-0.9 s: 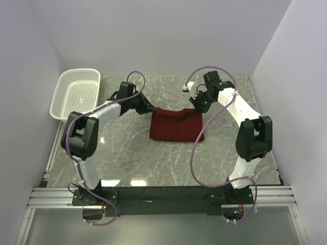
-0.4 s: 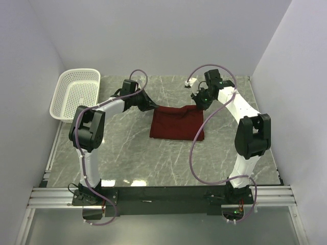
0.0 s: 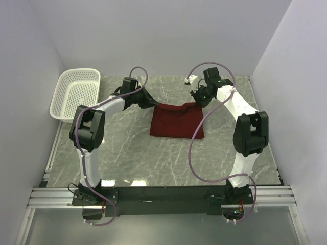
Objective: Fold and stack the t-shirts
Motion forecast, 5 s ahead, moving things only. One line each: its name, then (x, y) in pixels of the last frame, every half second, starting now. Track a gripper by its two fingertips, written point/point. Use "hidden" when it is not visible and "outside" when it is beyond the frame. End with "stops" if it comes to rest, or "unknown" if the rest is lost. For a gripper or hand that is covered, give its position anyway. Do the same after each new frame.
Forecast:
robot's left gripper: (158, 104)/(158, 104) (159, 102)/(159, 102) (154, 98)/(161, 91) (154, 88)/(160, 85) (170, 111)/(174, 107) (169, 106)/(172, 100) (163, 100)/(165, 93) (166, 95)/(168, 89) (165, 101)/(168, 94) (162, 89)/(166, 82) (115, 83)/(129, 80)
robot's right gripper: (198, 106)/(198, 106) (198, 106)/(198, 106) (199, 106)/(207, 100) (192, 114)/(194, 112) (189, 134)/(190, 133) (194, 135)/(195, 135) (200, 132)/(201, 132) (199, 127)/(200, 127) (199, 125)/(201, 126) (201, 119)/(208, 119) (193, 119)/(204, 120)

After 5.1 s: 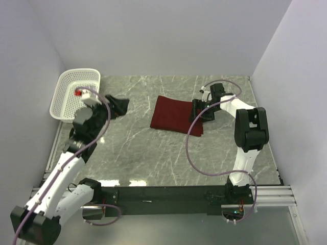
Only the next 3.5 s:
dark red t-shirt: (177, 116) (177, 116) (177, 116) (182, 115) (210, 110) (237, 107) stops
robot's left gripper: (113, 102)/(128, 99) (104, 128)/(117, 124) (108, 134)/(120, 129) (108, 135)/(119, 130) (108, 135)/(119, 131) (108, 135)/(119, 131) (112, 135)/(123, 131) (102, 128)/(117, 121)
robot's right gripper: (190, 121)/(201, 122) (193, 120)/(202, 122) (195, 119)/(205, 120) (198, 122)/(198, 122) (236, 108)/(236, 108) (246, 114)/(258, 113) (236, 112)/(248, 109) (244, 116)/(264, 117)

